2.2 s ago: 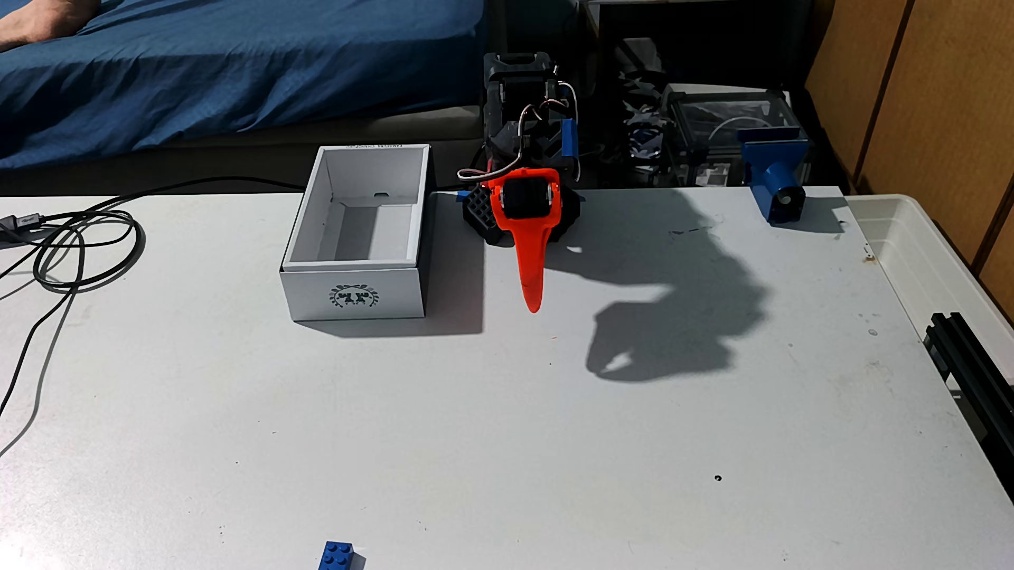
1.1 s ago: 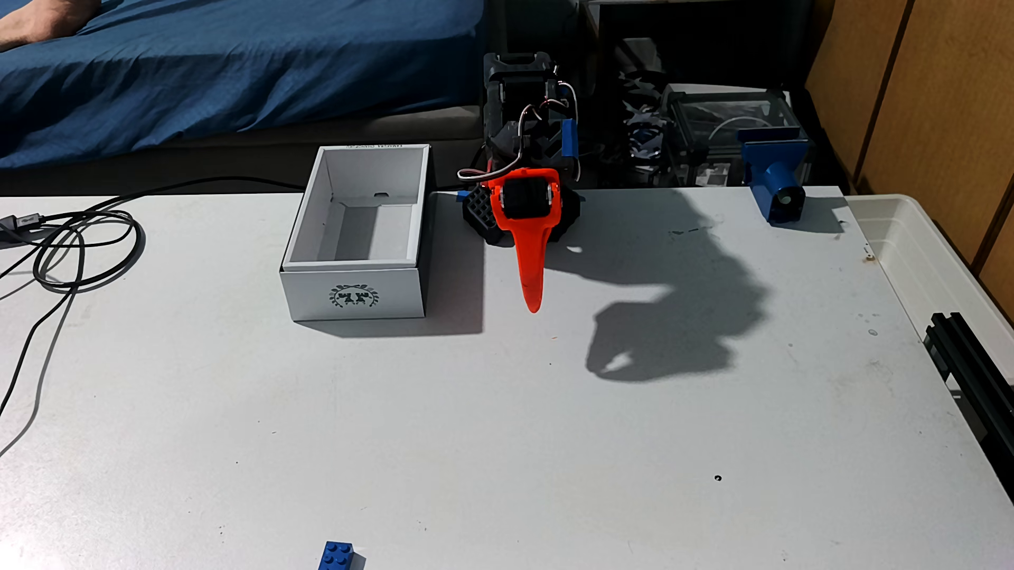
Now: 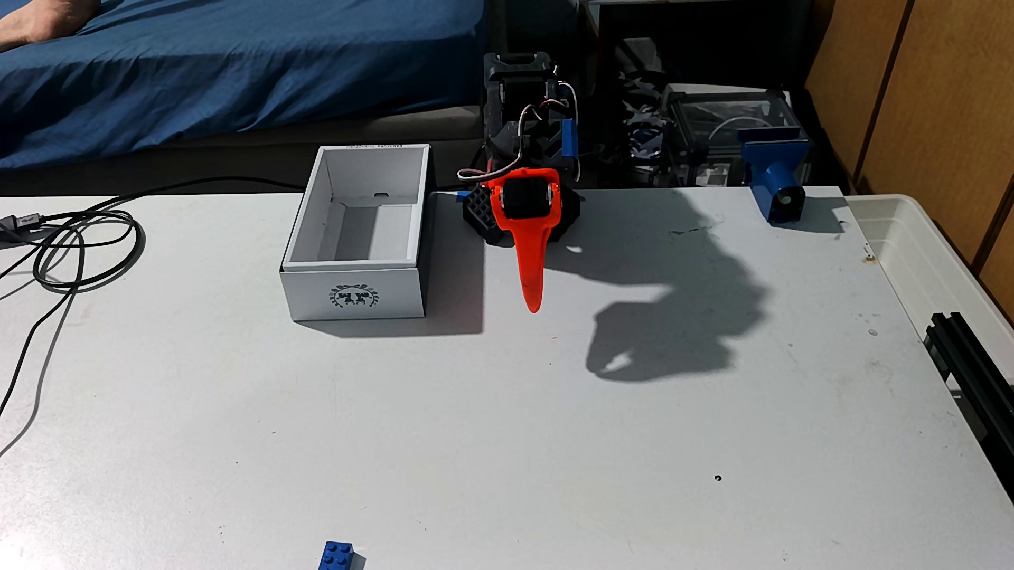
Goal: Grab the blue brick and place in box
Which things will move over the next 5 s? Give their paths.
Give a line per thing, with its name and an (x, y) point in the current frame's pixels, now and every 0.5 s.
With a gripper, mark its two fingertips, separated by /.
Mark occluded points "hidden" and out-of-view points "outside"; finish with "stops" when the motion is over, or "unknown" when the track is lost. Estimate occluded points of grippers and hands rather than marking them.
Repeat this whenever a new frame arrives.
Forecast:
gripper: (535, 313)/(535, 313) (535, 313)/(535, 313) (535, 313)/(535, 313) (535, 313)/(535, 313) (536, 313)/(536, 313) (534, 311)/(534, 311) (385, 214)/(385, 214) (343, 202)/(343, 202) (323, 277)/(323, 277) (362, 351)/(362, 351) (371, 401)/(371, 401)

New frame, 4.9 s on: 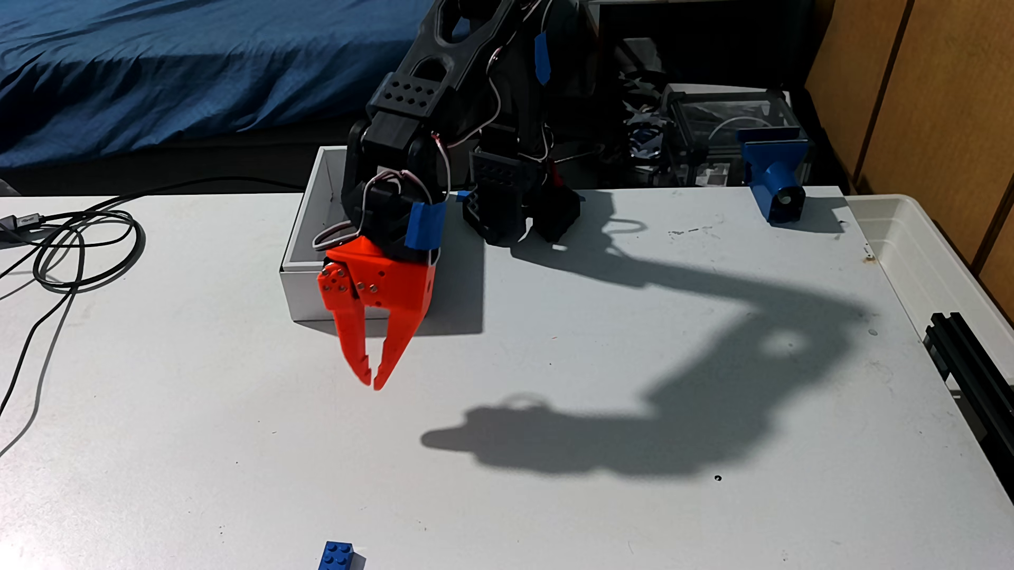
blue brick: (336, 559) (336, 559) (336, 559) (336, 559) (336, 559) (339, 560) (347, 561) (355, 563) (344, 515) (328, 454) (297, 360)
gripper: (372, 392)/(372, 392) (355, 448)/(325, 442) (352, 507)/(274, 494) (371, 548)/(283, 537) outside/(278, 564) outside outside outside outside (348, 499)/(336, 497) (317, 341)/(306, 340)

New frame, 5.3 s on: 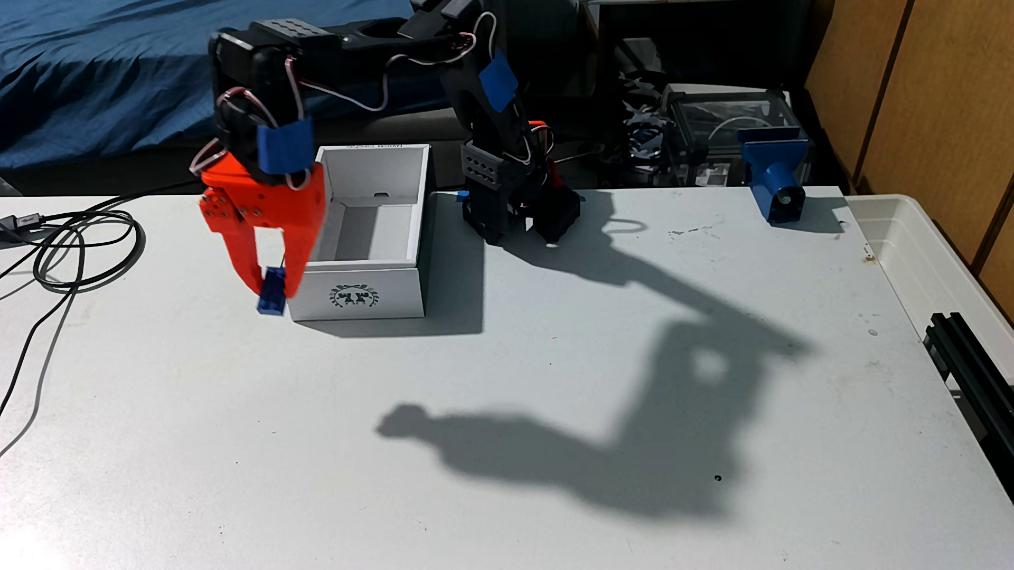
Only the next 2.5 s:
blue brick: (272, 291) (268, 246) (303, 226) (350, 229) (357, 256) (357, 256)
gripper: (290, 297)/(279, 296) (268, 256)/(258, 255) (315, 230)/(305, 229) (360, 227)/(351, 227) (364, 220)/(333, 220) (404, 239)/(365, 240)

